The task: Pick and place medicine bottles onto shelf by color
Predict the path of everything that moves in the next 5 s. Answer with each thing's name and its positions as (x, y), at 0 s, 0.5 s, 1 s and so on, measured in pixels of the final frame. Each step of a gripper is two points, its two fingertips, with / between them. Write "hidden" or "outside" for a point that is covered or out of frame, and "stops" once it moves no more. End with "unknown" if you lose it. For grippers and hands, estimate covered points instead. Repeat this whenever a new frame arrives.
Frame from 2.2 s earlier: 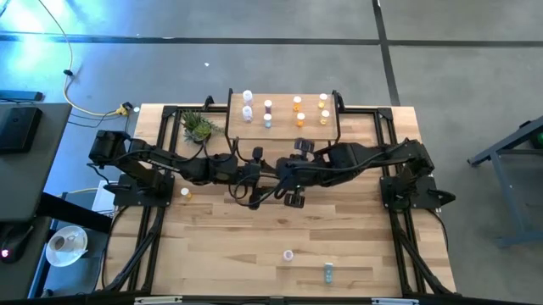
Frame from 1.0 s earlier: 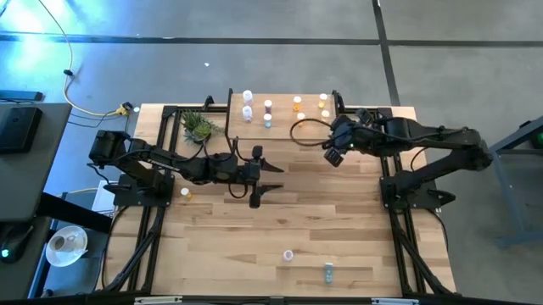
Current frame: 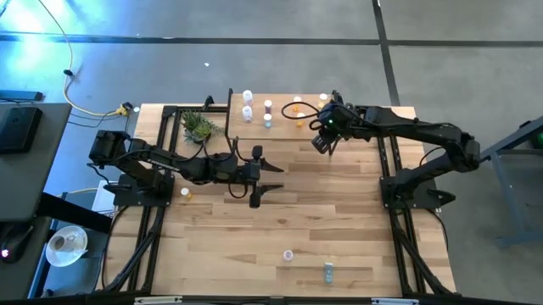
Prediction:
robot's left gripper: (284, 172)/(283, 185) (284, 172)/(283, 185) (284, 172)/(283, 185) (284, 172)/(283, 185) (283, 173)/(282, 186) (268, 169)/(269, 182) (245, 178)/(245, 191) (237, 190)/(238, 203) (239, 197)/(238, 210) (236, 206)/(235, 218) (236, 207)/(235, 219)
robot's right gripper: (320, 130)/(324, 126) (320, 130)/(324, 126) (320, 132)/(325, 127) (319, 131)/(326, 124) (322, 129)/(329, 122) (315, 158)/(320, 149) (306, 183)/(311, 173) (298, 206)/(301, 195) (293, 233)/(295, 222) (287, 251)/(288, 240) (288, 261)/(287, 250)

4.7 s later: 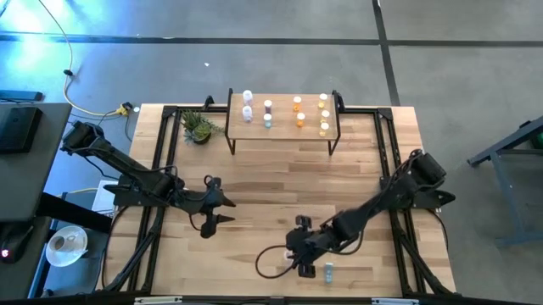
white medicine bottle: (288, 256) hidden hidden hidden (271, 226) (254, 186) (250, 150) (250, 128) (251, 108) (249, 116) (246, 123)
robot's left gripper: (236, 207)/(235, 219) (236, 207)/(235, 219) (236, 205)/(236, 217) (235, 207)/(234, 219) (226, 198)/(225, 210) (224, 179)/(225, 192) (222, 165)/(225, 177) (223, 170)/(225, 181) stops
robot's right gripper: (288, 257)/(288, 246) (288, 261)/(287, 249) (288, 262)/(287, 251) (287, 261)/(286, 254) (272, 239)/(273, 232) (250, 191)/(252, 184) (246, 153)/(248, 146) (247, 115)/(250, 108) (248, 109)/(251, 103) (247, 115)/(250, 109) (244, 128)/(246, 122)

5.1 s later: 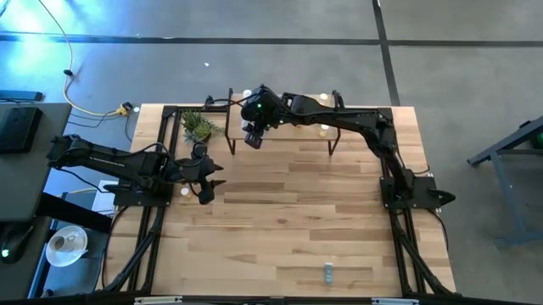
robot's left gripper: (223, 170)/(225, 181) (223, 170)/(225, 181) (223, 170)/(225, 181) (223, 170)/(225, 181) (222, 173)/(224, 184) (213, 186)/(216, 197) (202, 204)/(206, 212) (197, 210)/(204, 217) (188, 211)/(196, 216) (185, 201)/(194, 206) (183, 196)/(194, 199)
robot's right gripper: (244, 129)/(246, 123) (245, 132)/(247, 126) (243, 130)/(246, 121) (243, 126)/(246, 116) (258, 143)/(260, 133) (262, 156)/(264, 145) (263, 154)/(264, 143) (261, 152)/(263, 141) stops

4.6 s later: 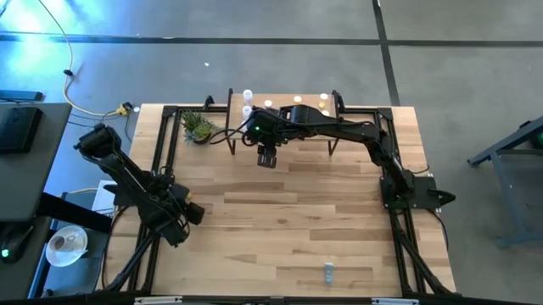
orange bottle with white cap: (186, 193) hidden hidden hidden hidden hidden hidden hidden (253, 202) (254, 195) (254, 185)
robot's left gripper: (185, 200)/(194, 204) (184, 194)/(194, 198) (186, 191)/(194, 194) (190, 193)/(194, 195) (204, 195)/(207, 198) (225, 198)/(227, 202) (251, 205)/(251, 211) (259, 200)/(259, 205) (259, 200)/(259, 206) (259, 199)/(259, 204) (261, 186)/(261, 191)
robot's right gripper: (259, 149)/(261, 138) (260, 149)/(261, 138) (260, 149)/(261, 138) (258, 148)/(260, 137) (263, 147)/(264, 136) (267, 162)/(268, 150) (284, 157)/(285, 145) (301, 163)/(303, 151) (308, 179)/(311, 168) (297, 184)/(301, 175) (281, 182)/(285, 172)

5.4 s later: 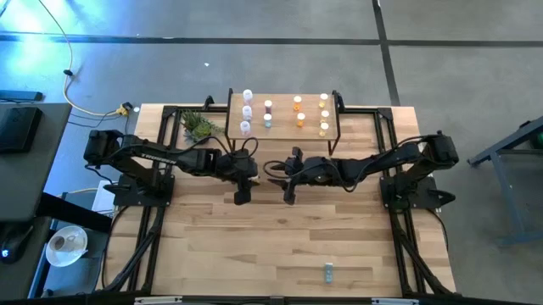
orange bottle with white cap: (254, 177) (254, 177) (255, 178) (255, 179) (256, 178) (256, 178) (262, 172) (268, 166) (287, 142) (295, 137) (299, 151)
robot's right gripper: (268, 179)/(270, 169) (261, 183)/(262, 172) (254, 184)/(255, 173) (255, 185)/(257, 175) (256, 183)/(256, 177) (256, 183)/(257, 178) (258, 184)/(258, 179) (266, 170)/(268, 164) (284, 142)/(287, 136) (294, 138)/(297, 133) (297, 152)/(300, 147)

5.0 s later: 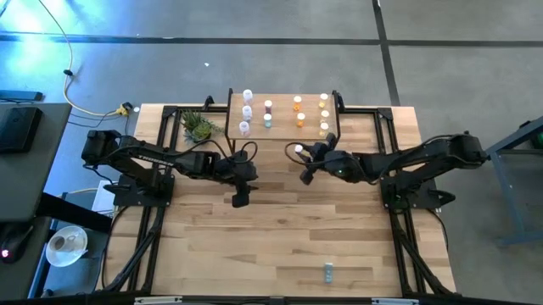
orange bottle with white cap: (299, 151) (302, 144) (301, 140) (300, 135) (301, 130) stops
robot's right gripper: (297, 152)/(300, 147) (299, 145)/(302, 141) (298, 140)/(302, 137) (296, 134)/(301, 132) (297, 128)/(302, 126) (298, 129)/(302, 127) (297, 130)/(304, 127) (296, 130)/(305, 127) (298, 127)/(306, 124) (305, 117)/(314, 113) (315, 101)/(323, 96)

